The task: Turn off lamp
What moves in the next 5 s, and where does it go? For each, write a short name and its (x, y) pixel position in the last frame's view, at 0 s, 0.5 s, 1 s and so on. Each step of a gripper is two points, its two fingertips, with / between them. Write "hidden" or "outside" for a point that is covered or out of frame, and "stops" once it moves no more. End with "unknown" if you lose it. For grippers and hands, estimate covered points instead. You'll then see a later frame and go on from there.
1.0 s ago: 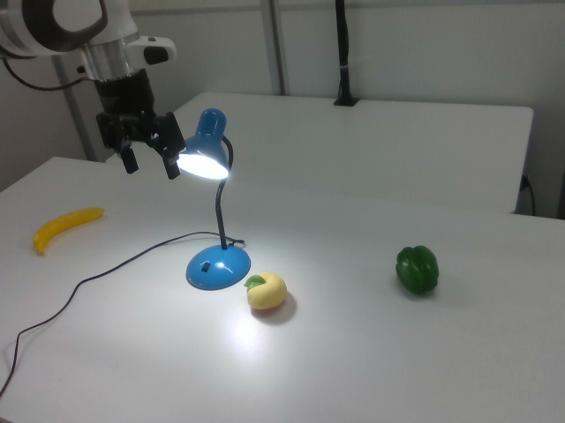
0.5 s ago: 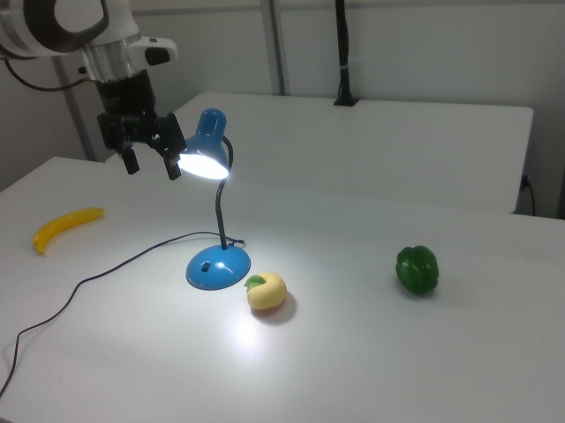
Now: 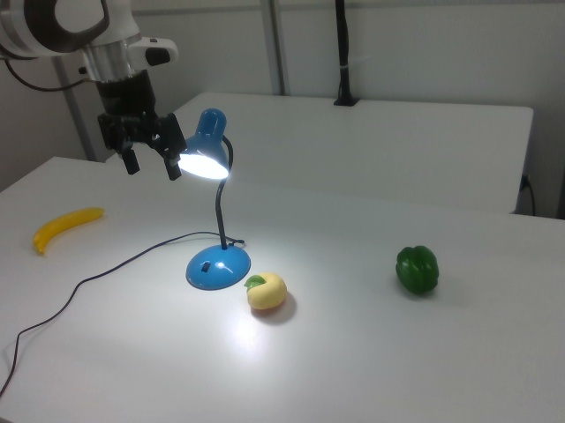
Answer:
black robot gripper: (133, 172)/(174, 177) (142, 178)/(168, 182) (152, 184)/(162, 186) (162, 203)/(166, 204) (172, 230)/(176, 231) (183, 257)/(187, 258) (190, 264)/(193, 265) (195, 266)/(198, 267) (200, 267)/(204, 268) stops

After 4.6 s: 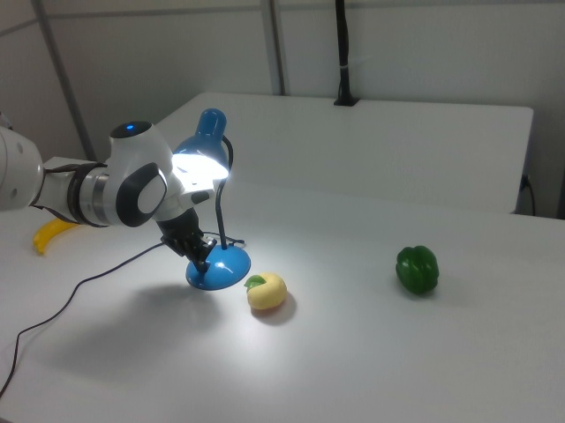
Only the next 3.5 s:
black robot gripper: (201, 269)/(205, 270) (200, 270)/(204, 271) (198, 273)/(201, 274) (189, 282)/(193, 283) (175, 252)/(179, 253) (160, 214)/(165, 215) (150, 192)/(160, 193) (131, 175)/(166, 181)

